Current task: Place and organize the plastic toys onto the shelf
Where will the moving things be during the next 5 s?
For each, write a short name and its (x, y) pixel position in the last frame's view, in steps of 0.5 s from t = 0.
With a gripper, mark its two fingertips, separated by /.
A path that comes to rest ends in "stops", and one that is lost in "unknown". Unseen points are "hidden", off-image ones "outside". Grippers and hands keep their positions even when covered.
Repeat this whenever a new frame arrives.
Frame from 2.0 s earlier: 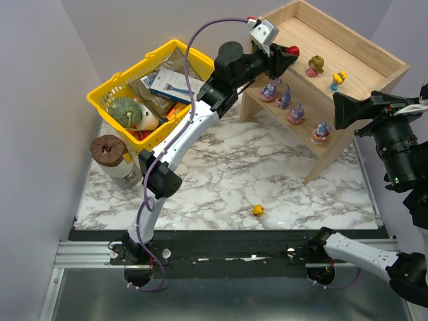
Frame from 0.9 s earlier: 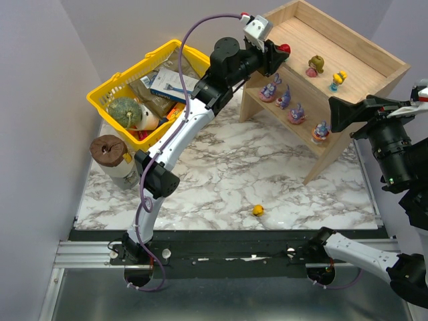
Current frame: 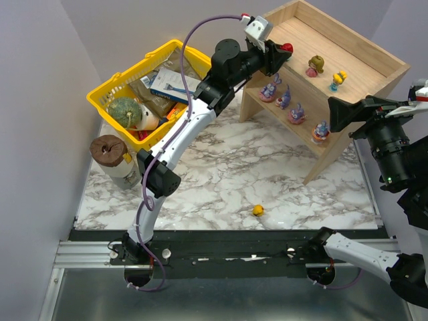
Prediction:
robot's left gripper: (281, 47)/(289, 52) (282, 47)/(289, 52) (283, 46)/(290, 51) (282, 46)/(292, 54) (281, 46)/(294, 55) (279, 46)/(295, 57) (278, 45)/(297, 59) (273, 42)/(293, 57) (262, 37)/(269, 41) (270, 42)/(275, 45) (278, 50)/(283, 53)

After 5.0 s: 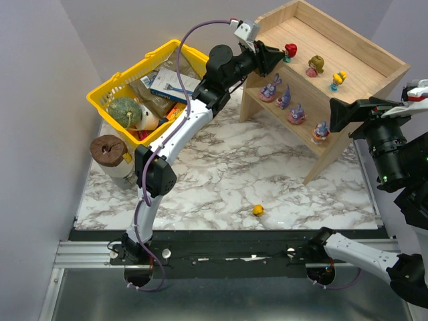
yellow figurine: (258, 210) (258, 210) (258, 210) (258, 210) (258, 210) (258, 210) (258, 210) (258, 210) (253, 205) (235, 188) (224, 179)
robot's left gripper: (277, 49)/(282, 52) (280, 52)/(286, 55) (280, 51)/(286, 55) (264, 46)/(277, 54) (205, 78)/(229, 91) (198, 127)/(219, 137) (199, 130)/(220, 140) (200, 130)/(220, 140) (199, 130)/(219, 140) (196, 129)/(217, 138) (188, 125)/(211, 133)
robot's right gripper: (332, 97)/(367, 95) (331, 98)/(366, 96) (331, 98)/(366, 97) (323, 103)/(357, 101) (256, 167)/(277, 159) (245, 211)/(264, 205) (248, 211)/(264, 203) (251, 213)/(266, 207) (248, 205)/(256, 203) (218, 179)/(227, 179) (212, 178)/(231, 177)

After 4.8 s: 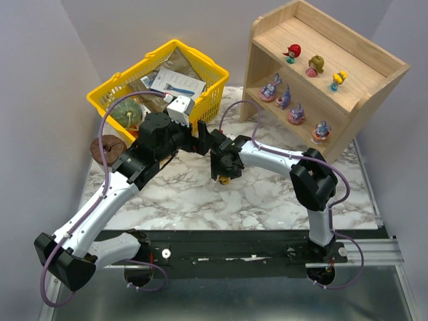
yellow figurine: (224, 179) (224, 179) (225, 179) hidden hidden hidden hidden (241, 131) (243, 129) (244, 120) (245, 110)
robot's left gripper: (193, 128)/(215, 137) (177, 115)/(202, 122) (173, 116)/(198, 121) (172, 116)/(198, 120) (172, 116)/(197, 120) (184, 120)/(207, 126) (211, 118)/(227, 139) (232, 121)/(244, 147) (239, 128)/(244, 139) (240, 121)/(246, 131) (240, 112)/(247, 119)
robot's right gripper: (216, 179)/(231, 178) (209, 170)/(229, 166) (219, 185)/(230, 172) (220, 183)/(228, 173) (221, 179)/(226, 173) (225, 145)/(232, 141) (240, 128)/(246, 124) (240, 135)/(245, 131) (240, 133)/(245, 129) (239, 123)/(246, 120) (241, 109)/(253, 104)

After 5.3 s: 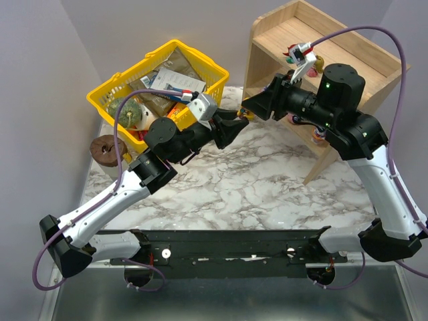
yellow figurine: (246, 112) (246, 107) (248, 104) (259, 74) (266, 52) hidden hidden hidden hidden hidden hidden
robot's left gripper: (242, 113)/(248, 120) (243, 111)/(249, 118) (241, 108)/(251, 120) (219, 102)/(241, 121) (211, 126)/(231, 142) (206, 128)/(227, 144) (208, 130)/(229, 145) stops
robot's right gripper: (243, 102)/(251, 99) (240, 103)/(250, 98) (243, 102)/(247, 100) (261, 61)/(269, 58) (262, 45)/(271, 42) (262, 34)/(270, 30) stops

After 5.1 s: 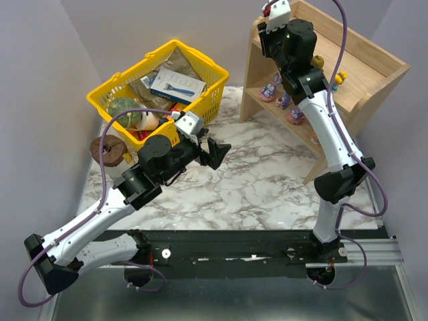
robot's right gripper: (263, 34)/(273, 30) (261, 37)/(276, 31) (261, 37)/(279, 30) (262, 32)/(282, 25) (262, 24)/(286, 18) (271, 17)/(282, 13) (258, 36)/(258, 36) (254, 43)/(254, 43) (258, 40)/(258, 40) stops

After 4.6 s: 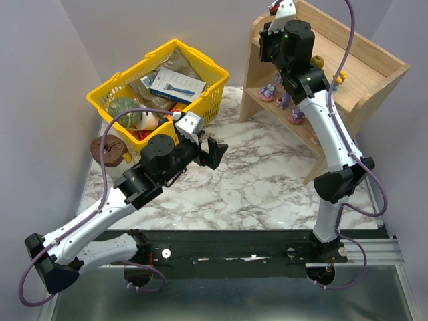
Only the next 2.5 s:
robot's left gripper: (206, 132)/(227, 145) (206, 132)/(227, 145) (203, 133)/(225, 145) (196, 132)/(220, 141) (191, 129)/(217, 137) (190, 129)/(215, 136)
robot's right gripper: (261, 39)/(261, 39) (257, 40)/(257, 40) (261, 37)/(262, 37) (301, 81)/(331, 76) (304, 131)/(331, 126) (308, 134)/(336, 132)

